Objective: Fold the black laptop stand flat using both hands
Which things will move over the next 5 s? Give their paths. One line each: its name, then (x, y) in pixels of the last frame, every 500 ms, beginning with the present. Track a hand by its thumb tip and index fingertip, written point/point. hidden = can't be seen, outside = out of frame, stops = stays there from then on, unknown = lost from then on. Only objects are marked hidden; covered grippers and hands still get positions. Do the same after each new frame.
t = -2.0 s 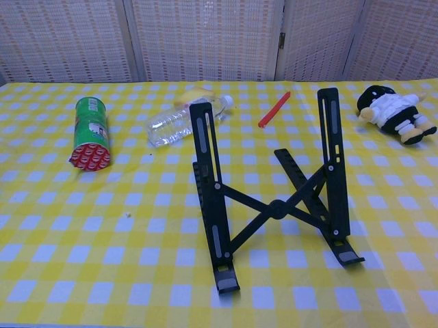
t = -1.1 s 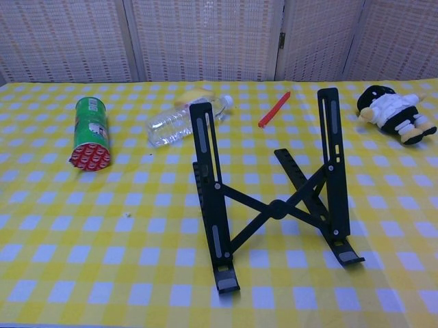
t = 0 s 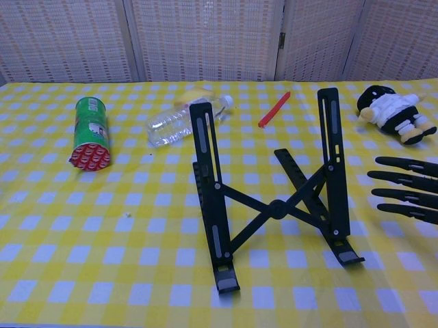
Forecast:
black laptop stand: (274, 195) (259, 195) (203, 200) (198, 204) (198, 204) (194, 202) (183, 225) (182, 228) stops
right robot hand: (437, 167)/(375, 160) (400, 175)/(338, 167) (340, 196)/(283, 181) (404, 238)/(318, 180) (350, 173)/(300, 137) (313, 141)/(250, 117) (359, 193)/(218, 146) (355, 189)/(227, 142) (335, 213)/(239, 178) (335, 210)/(244, 191) (351, 224)/(248, 181)

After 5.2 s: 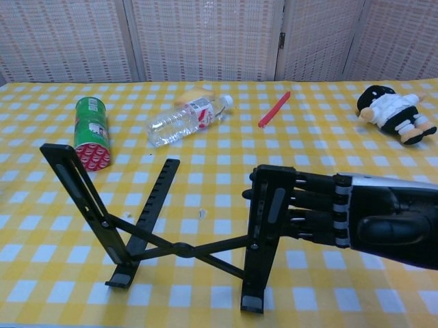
black laptop stand: (182, 230) (182, 230) (182, 230) (182, 230) (189, 217) (189, 217) (188, 219) stops
left robot hand: outside (0, 205)/(18, 141) (52, 238)/(86, 186) (96, 251)/(133, 206) (113, 240)/(141, 204) (112, 241)/(139, 206) (112, 227)/(138, 193) (105, 234)/(133, 200) (105, 237)/(132, 206) (107, 231)/(133, 207) (109, 233)/(135, 208)
right robot hand: (358, 230)/(249, 176) (437, 92)/(287, 44) (437, 113)/(302, 62) (437, 120)/(306, 75) (424, 130)/(302, 93) (385, 191)/(272, 140) (390, 231)/(259, 166) (385, 223)/(250, 162) (379, 222)/(248, 162) (364, 222)/(241, 165) (354, 219)/(239, 164)

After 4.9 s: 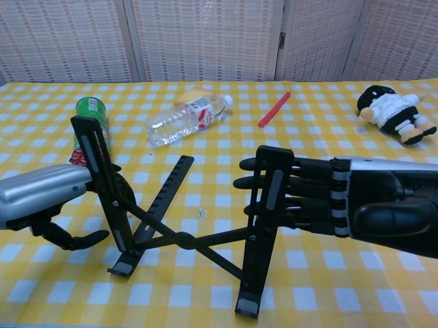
black laptop stand: (187, 220) (184, 226) (185, 230) (190, 233) (190, 235) (190, 236) (190, 236) (190, 236) (190, 236) (191, 232) (199, 221)
left robot hand: (109, 233)/(135, 208) (109, 233)/(135, 212) (111, 235)/(136, 218) (113, 240)/(139, 223) (112, 245)/(140, 227) (102, 239)/(135, 215) (66, 216)/(103, 179) (23, 187)/(58, 142) (1, 174)/(32, 126) stops
right robot hand: (355, 219)/(240, 164) (349, 217)/(239, 164) (347, 213)/(241, 163) (347, 209)/(243, 162) (345, 204)/(245, 159) (349, 204)/(250, 158) (351, 227)/(258, 158) (360, 252)/(271, 153) (343, 255)/(269, 142) (286, 240)/(249, 132) (311, 196)/(291, 104)

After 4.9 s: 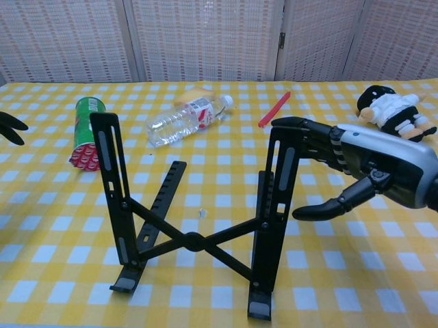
black laptop stand: (197, 219) (206, 231) (206, 232) (206, 232) (206, 232) (206, 232) (206, 232) (206, 232) (205, 232) (201, 232) (198, 234)
left robot hand: (0, 176)/(27, 128) (5, 167)/(40, 124) (58, 164)/(102, 113) (106, 162)/(163, 112) (139, 174)/(199, 131) (151, 183)/(209, 141) (154, 187)/(210, 145) (156, 188)/(212, 146) (156, 189)/(212, 146) (156, 191)/(213, 146) (163, 195)/(219, 148)
right robot hand: (293, 214)/(271, 123) (381, 126)/(373, 26) (358, 192)/(324, 95) (320, 236)/(288, 189) (296, 234)/(274, 202) (297, 232)/(276, 202) (301, 237)/(281, 209) (294, 246)/(274, 217) (279, 248)/(259, 220) (266, 245)/(246, 218) (248, 242)/(229, 214)

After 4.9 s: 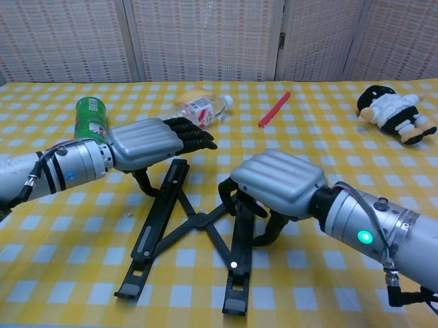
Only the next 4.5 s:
black laptop stand: (198, 233) (194, 236) (194, 241) (194, 241) (194, 241) (195, 241) (199, 241) (204, 239) stops
left robot hand: (161, 194)/(217, 148) (170, 197)/(228, 148) (169, 194)/(225, 141) (144, 176)/(194, 115) (125, 168)/(170, 105) (120, 170)/(164, 107) (120, 172)/(164, 109) (120, 173)/(164, 110) (106, 161)/(145, 96) (44, 144)/(71, 70)
right robot hand: (252, 242)/(233, 215) (233, 241)/(212, 214) (230, 248)/(194, 211) (238, 267)/(153, 210) (233, 269)/(142, 233) (232, 271)/(146, 241) (227, 266)/(154, 241) (225, 261)/(177, 243) (240, 228)/(166, 173) (374, 176)/(318, 82)

